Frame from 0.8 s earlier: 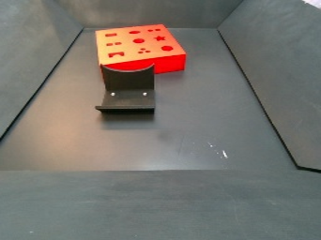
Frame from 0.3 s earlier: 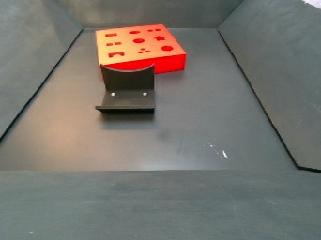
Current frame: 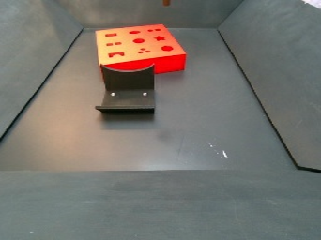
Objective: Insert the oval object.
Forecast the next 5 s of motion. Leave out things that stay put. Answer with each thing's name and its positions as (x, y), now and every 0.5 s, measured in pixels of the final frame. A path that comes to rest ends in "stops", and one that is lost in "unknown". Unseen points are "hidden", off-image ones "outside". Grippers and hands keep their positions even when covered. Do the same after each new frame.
brown oval peg: (167, 2) hidden hidden hidden hidden hidden (130, 1) (127, 6) (130, 11) (133, 15) (134, 16)

